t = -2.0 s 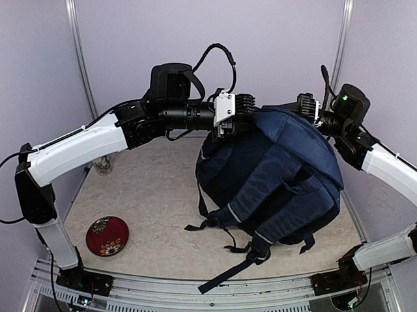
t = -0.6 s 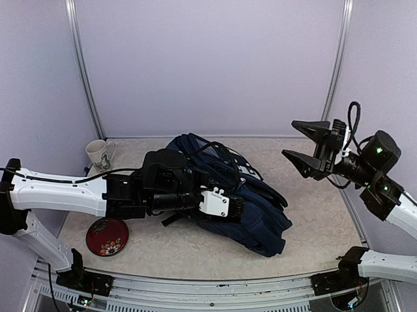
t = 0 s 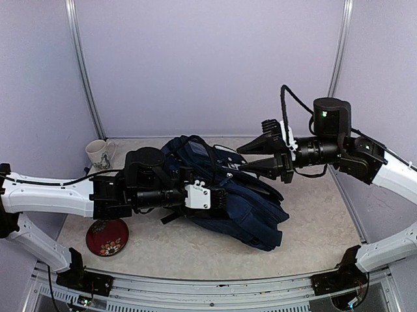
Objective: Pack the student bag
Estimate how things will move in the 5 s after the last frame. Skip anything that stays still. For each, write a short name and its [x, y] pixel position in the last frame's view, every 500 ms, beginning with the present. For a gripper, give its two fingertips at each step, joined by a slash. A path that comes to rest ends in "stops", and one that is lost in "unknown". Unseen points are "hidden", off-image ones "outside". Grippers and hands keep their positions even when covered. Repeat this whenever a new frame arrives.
navy blue backpack: [223, 193] [221, 193] [221, 193] [220, 194] [220, 194] [220, 194] [221, 194] [221, 195] [223, 198] [225, 202] [227, 204]
robot's left gripper: [223, 184]/[223, 188] [218, 182]/[218, 186] [217, 184]/[217, 188] [218, 186]/[218, 190] [217, 186]/[217, 190] [218, 187]/[218, 191] [217, 189]/[217, 193] [217, 191]/[217, 195] [225, 195]/[222, 219] [194, 148]/[200, 180] [223, 169]/[222, 197]
robot's right gripper: [240, 167]/[239, 152] [222, 182]/[219, 166] [215, 180]/[213, 172] [208, 180]/[208, 180] [226, 182]/[226, 171] [241, 197]/[242, 180] [255, 186]/[258, 163] [250, 198]/[254, 180] [257, 183]/[258, 182] [267, 186]/[267, 185] [267, 185]/[267, 184]

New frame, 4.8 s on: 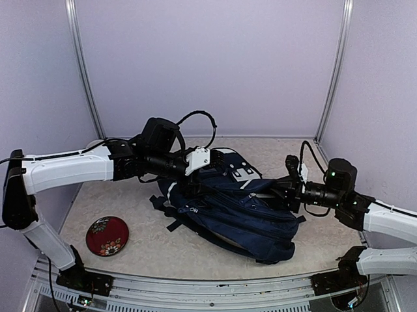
navy blue backpack: [225, 203] [230, 205] [235, 198] [240, 190] [243, 186] [244, 185] [243, 186] [241, 188] [240, 190] [240, 192] [238, 195]
robot's left gripper: [216, 167]/[217, 192] [232, 191]/[231, 206] [230, 189]/[230, 191] [243, 165]/[244, 166] [246, 166]/[246, 167] [246, 163]/[246, 164] [245, 164]/[245, 165] [240, 167]/[241, 168] [239, 169]/[240, 170] [239, 170]/[240, 171] [237, 173]/[237, 174]
robot's right gripper: [267, 185]/[267, 184] [265, 184]/[266, 183] [264, 178]/[268, 170] [277, 168]/[292, 161] [258, 164]/[283, 161] [277, 162]/[303, 158] [281, 162]/[293, 156] [291, 150]/[294, 148] [283, 172]/[284, 171] [276, 171]/[275, 170] [282, 171]/[282, 171]

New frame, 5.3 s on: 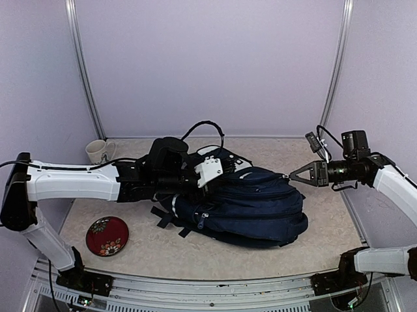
navy blue backpack: [233, 199] [224, 205] [220, 207] [221, 205] [220, 205] [211, 207] [207, 208] [204, 205] [204, 203] [198, 205] [198, 204]
robot's left gripper: [224, 180]/[224, 181] [213, 181]/[216, 206] [248, 190]/[251, 216] [253, 196]/[260, 212] [251, 207]/[252, 208] [220, 212]/[220, 213] [213, 215]/[213, 216] [211, 213]/[211, 214] [199, 192]/[204, 212] [141, 183]/[154, 181] [162, 165]/[177, 164]
robot's right gripper: [292, 175]/[293, 175] [276, 195]/[276, 195] [271, 194]/[271, 194] [273, 191]/[274, 191] [278, 194]/[279, 194] [279, 192]/[279, 192] [268, 187]/[268, 187] [258, 178]/[258, 178] [257, 192]/[257, 192] [251, 203]/[251, 203] [241, 221]/[241, 221]

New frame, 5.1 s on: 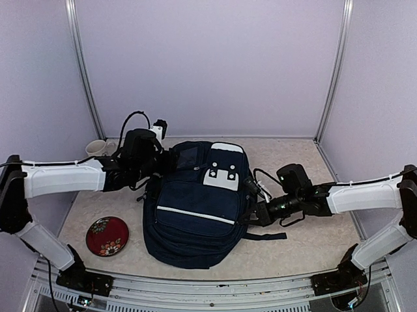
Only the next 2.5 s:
robot's left gripper: [163, 151]/[179, 154] [209, 215]/[215, 240] [209, 227]/[209, 228] [213, 218]/[213, 219] [222, 208]/[225, 229] [173, 132]/[197, 147]
robot's right gripper: [240, 220]/[241, 220] [240, 216]/[240, 216] [242, 213]/[242, 213] [247, 195]/[247, 195] [267, 173]/[286, 169] [302, 189]/[318, 196]

